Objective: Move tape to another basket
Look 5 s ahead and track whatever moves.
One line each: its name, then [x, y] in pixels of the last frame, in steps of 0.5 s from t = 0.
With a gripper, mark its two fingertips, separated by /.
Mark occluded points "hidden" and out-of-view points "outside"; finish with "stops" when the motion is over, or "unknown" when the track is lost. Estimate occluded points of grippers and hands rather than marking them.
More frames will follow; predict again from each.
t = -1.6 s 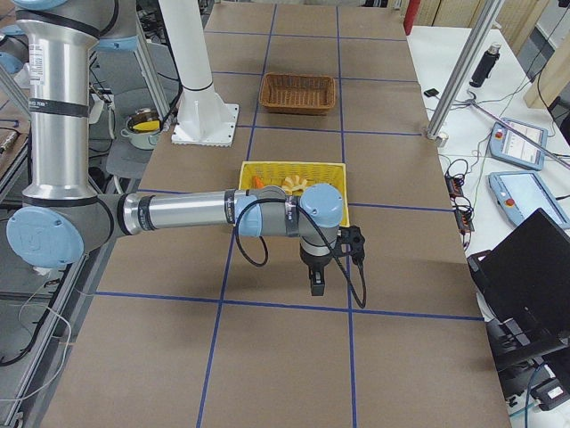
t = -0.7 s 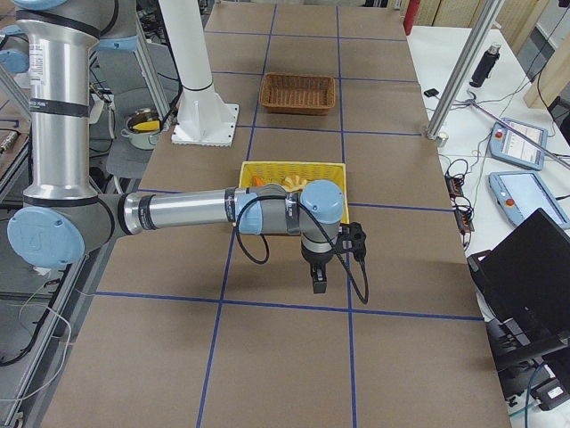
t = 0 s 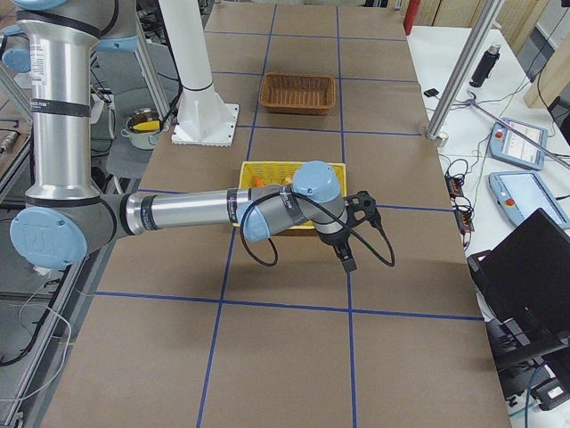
yellow tape roll: hidden hidden [306, 213] [306, 213] [306, 213] [311, 210] [325, 200] [338, 190] [348, 156] [354, 126] [347, 106]
robot's left gripper: outside outside outside outside outside outside outside outside outside [346, 3]/[342, 5] [340, 18]/[335, 14]
robot's right gripper: [337, 238]/[349, 267] [339, 229]/[353, 256] [339, 196]/[353, 219] [324, 196]/[338, 213] [309, 202]/[322, 218] [305, 211]/[314, 222] [313, 213]/[317, 216] [338, 201]/[342, 205] [359, 168]/[361, 172] [359, 134]/[361, 138] [351, 106]/[352, 111]

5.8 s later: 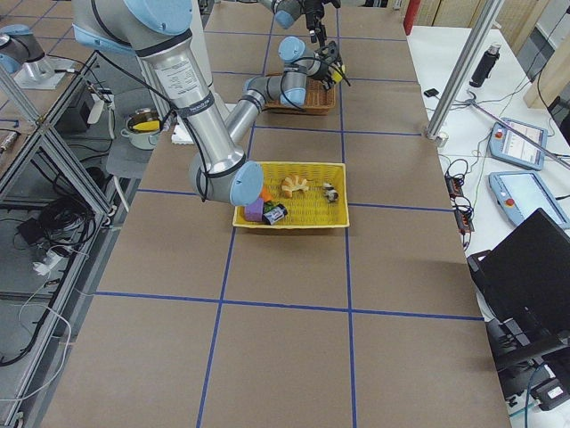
yellow tape roll: [335, 72] [330, 73] [324, 73] [324, 73] [324, 73] [323, 72] [316, 80] [309, 87] stops
robot's left gripper: [323, 50]/[315, 43] [326, 53]/[318, 46] [325, 57]/[318, 51] [323, 60]/[316, 54] [322, 61]/[318, 58] [322, 64]/[319, 60] [317, 67]/[318, 62] [309, 84]/[312, 80] [303, 88]/[306, 83] [302, 85]/[305, 80] [305, 83]/[308, 78]
robot's right gripper: [333, 78]/[334, 83] [324, 78]/[326, 83] [322, 76]/[324, 81] [322, 74]/[324, 79] [316, 64]/[321, 79] [316, 68]/[323, 88] [350, 106]/[354, 125] [368, 143]/[376, 165] [369, 164]/[379, 187] stops

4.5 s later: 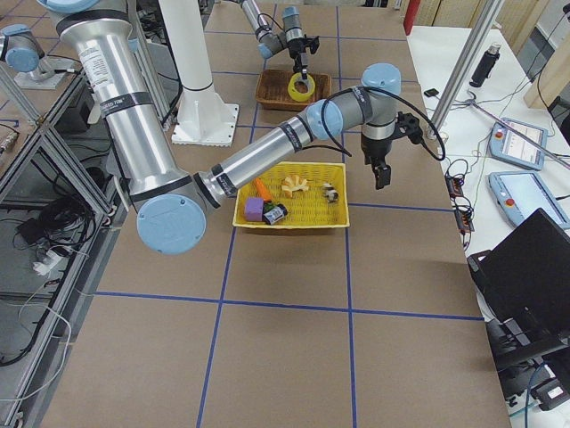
robot's left gripper: [302, 85]/[305, 80] [305, 83]/[308, 77] [309, 87]/[311, 83] [313, 83]/[315, 77] [336, 55]/[339, 48] [352, 30]/[351, 31] [349, 7]/[345, 14] outside/[328, 3] outside/[320, 4] outside/[317, 4] outside/[316, 3]
robot's right gripper: [369, 164]/[379, 187] [369, 166]/[379, 189] [369, 166]/[379, 189] [369, 166]/[379, 189] [368, 169]/[378, 192] [351, 208]/[359, 233] [325, 246]/[329, 274] [320, 258]/[322, 286] stops

